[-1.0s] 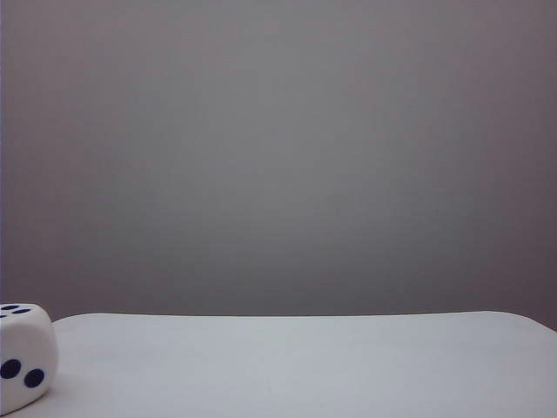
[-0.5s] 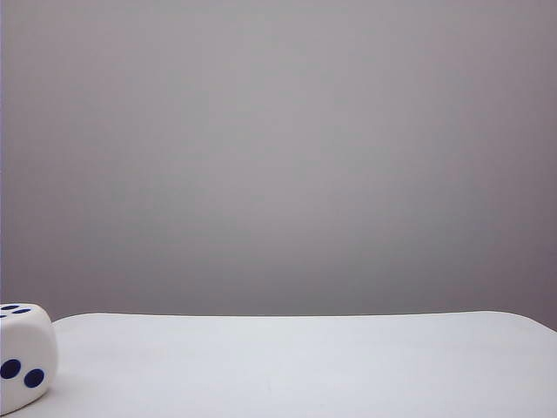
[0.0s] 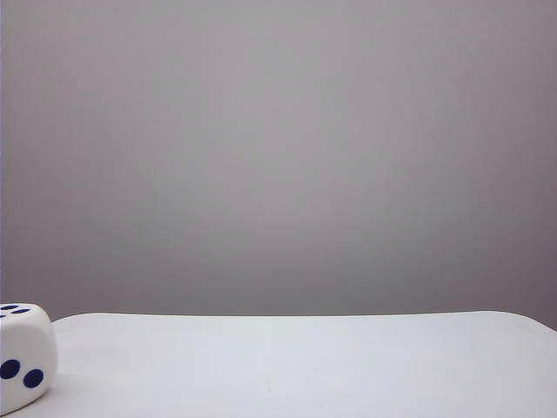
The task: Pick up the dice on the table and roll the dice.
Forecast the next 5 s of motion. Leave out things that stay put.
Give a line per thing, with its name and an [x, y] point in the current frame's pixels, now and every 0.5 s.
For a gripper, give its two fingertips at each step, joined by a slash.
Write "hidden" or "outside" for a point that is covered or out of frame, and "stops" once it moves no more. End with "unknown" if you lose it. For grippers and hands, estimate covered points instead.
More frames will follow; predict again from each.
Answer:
white dice with blue pips: [12, 360] [12, 360] [12, 360] [12, 360] [12, 360] [12, 360] [12, 360] [12, 360] [13, 352] [41, 305] [130, 204]
robot's right gripper: outside [492, 40]/[493, 41] [290, 28]/[291, 30] [138, 96]/[139, 97] [52, 199]/[99, 227] [7, 252]/[77, 280] outside/[62, 314] [2, 305]/[61, 335] [22, 331]/[29, 335] [57, 280]/[62, 284] [167, 187]/[171, 189]

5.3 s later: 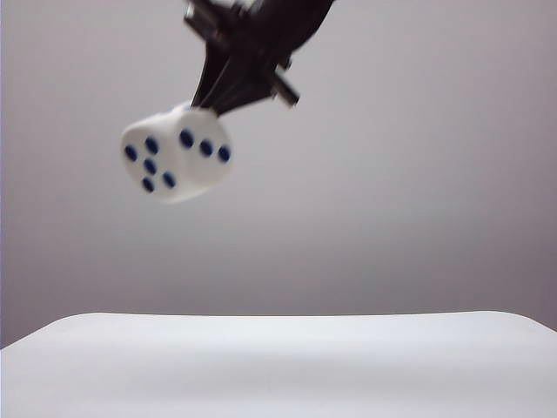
white dice with blue pips: [176, 152] [257, 129] [311, 130] [318, 213] [305, 324] [278, 350] stops
robot's left gripper: outside outside outside outside outside [19, 7]/[19, 7] [12, 22]/[12, 22] [28, 35]/[28, 35] [26, 78]/[26, 78] outside outside
robot's right gripper: [193, 119]/[196, 121] [314, 61]/[317, 64] [334, 143]/[337, 145] outside/[349, 34] outside outside/[492, 6] outside/[527, 1] outside outside outside outside

